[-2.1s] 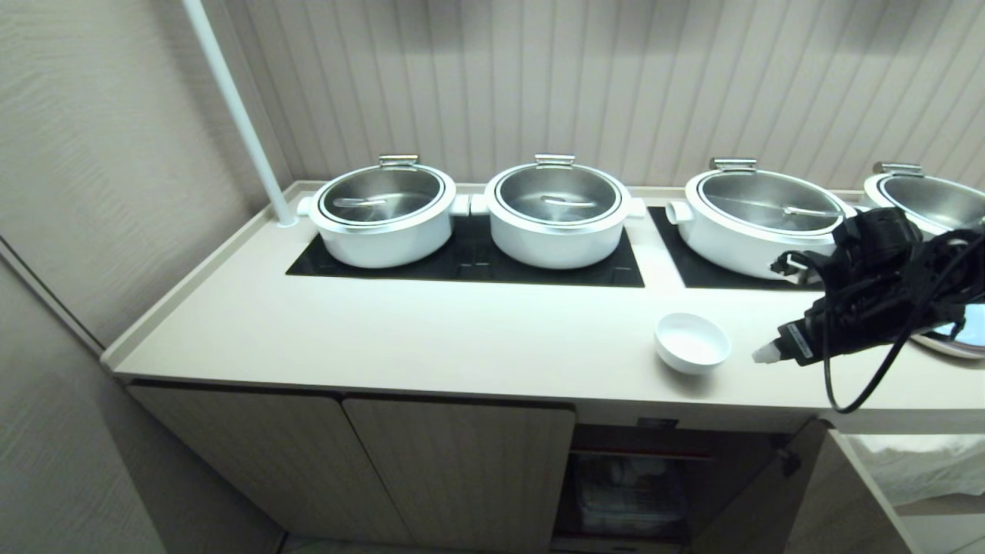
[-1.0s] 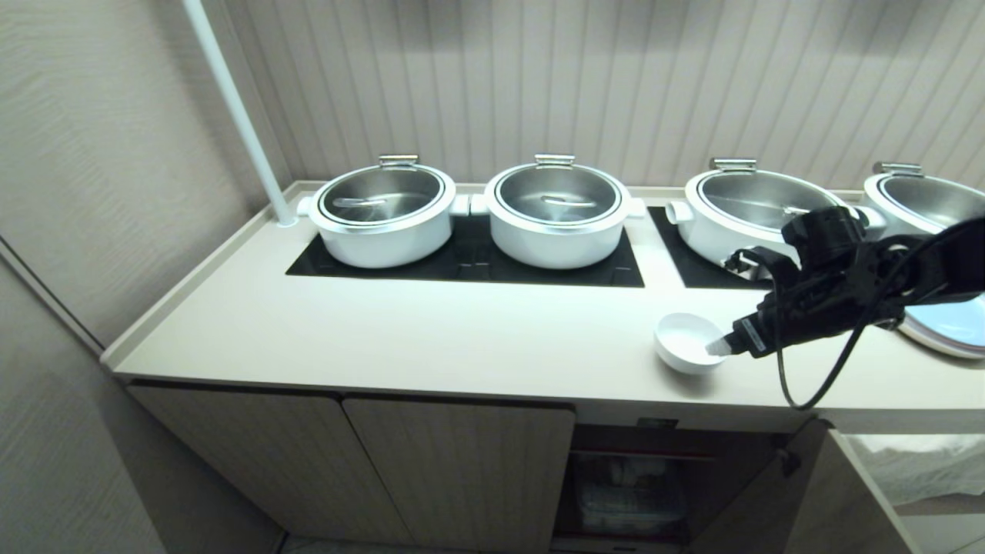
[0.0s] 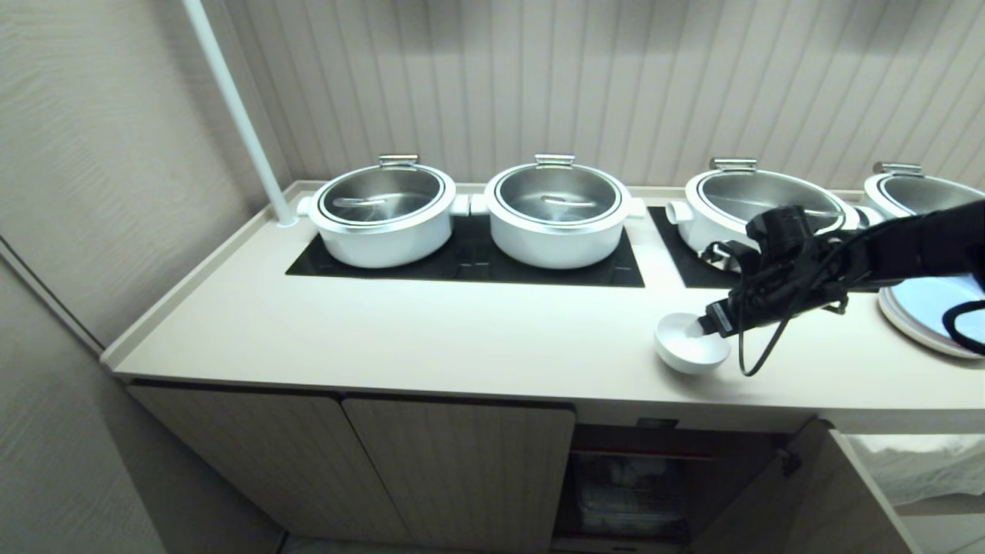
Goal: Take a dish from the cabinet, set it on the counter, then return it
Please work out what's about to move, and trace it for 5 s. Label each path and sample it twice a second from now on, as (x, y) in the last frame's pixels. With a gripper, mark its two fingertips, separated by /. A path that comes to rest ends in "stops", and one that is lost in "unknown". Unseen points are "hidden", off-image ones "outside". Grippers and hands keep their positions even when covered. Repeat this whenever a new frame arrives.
robot's right gripper: (689, 335)/(739, 316) (685, 339)/(734, 322) (684, 347)/(732, 331) (682, 349)/(730, 333) (681, 353)/(729, 337) (682, 358)/(731, 343) stops

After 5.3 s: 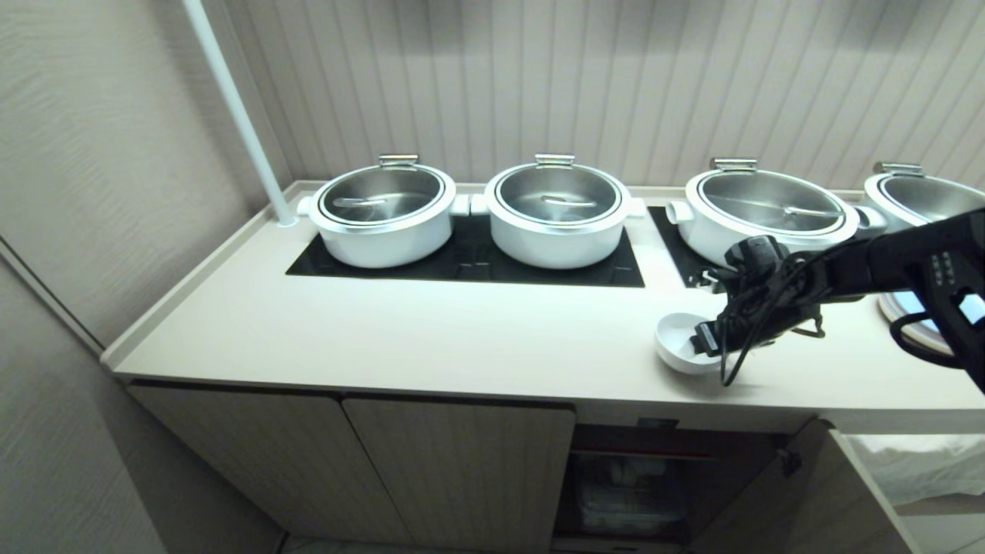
robot's right gripper: (684, 358)/(729, 347) (703, 350)/(709, 349) (704, 351)/(710, 350) (707, 353)/(713, 353) (710, 356)/(716, 355) (711, 356)/(716, 356) (712, 357)/(717, 358) (709, 354)/(714, 355) (711, 352)/(716, 353) (714, 351)/(719, 352) (721, 354)/(726, 355)

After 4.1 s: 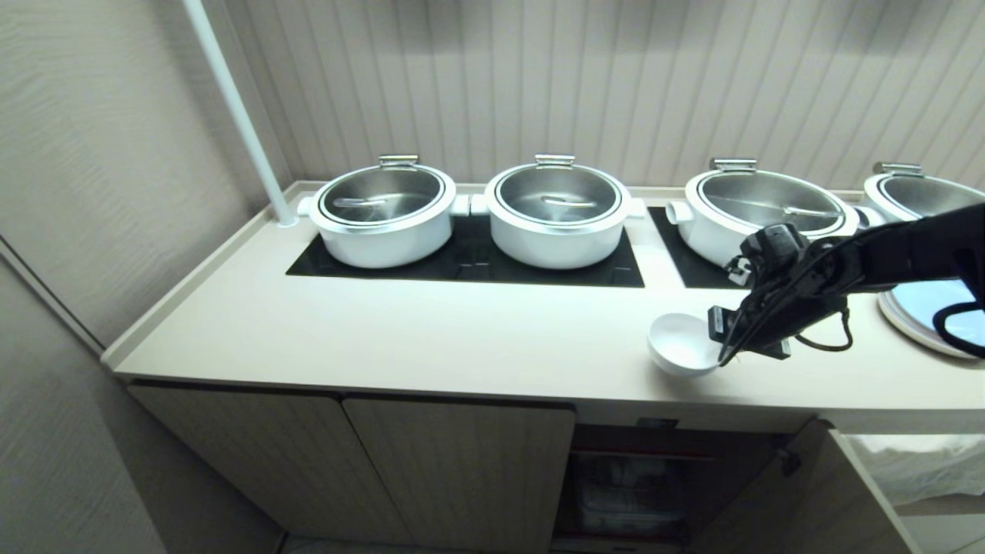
white bowl: (686, 345) (691, 346) (696, 347) (705, 358) (713, 364) (722, 371) (733, 376) (762, 418) (794, 475) (818, 535) hidden
robot's right gripper: (712, 352)/(717, 353) (715, 352)/(721, 353) (722, 354)/(728, 355) (732, 366)/(737, 367) (741, 373)/(746, 374) (749, 379)/(755, 381) (760, 384)/(766, 386) (790, 421)/(797, 423) (828, 482)/(835, 483) (849, 540)/(856, 540) outside

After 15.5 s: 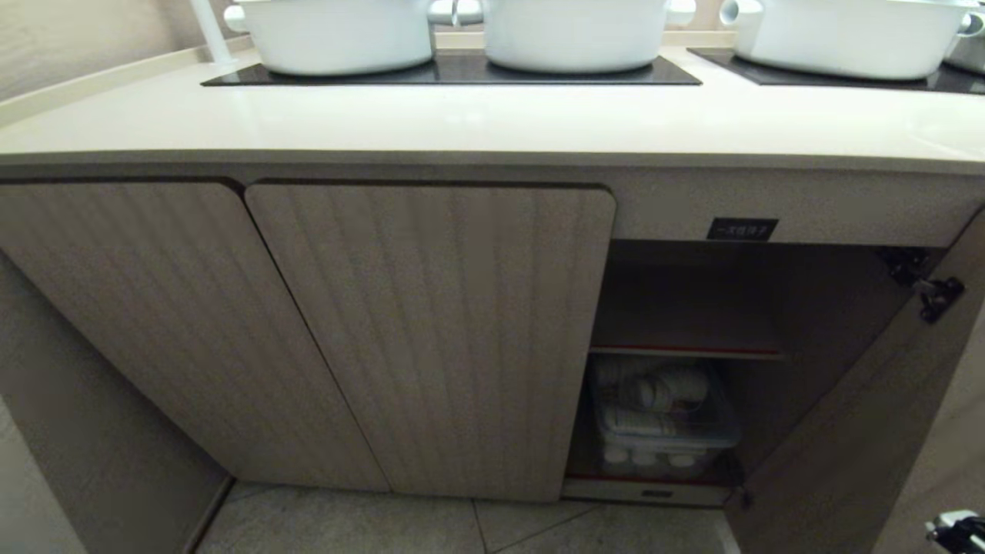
white bowl: hidden hidden hidden hidden hidden (847, 552) (824, 541) (795, 517) (771, 469) (752, 418) (751, 389)
robot's right gripper: outside outside outside outside outside outside outside (827, 527)/(834, 529) (795, 478)/(803, 480) (782, 428)/(788, 430) (778, 403)/(785, 406)

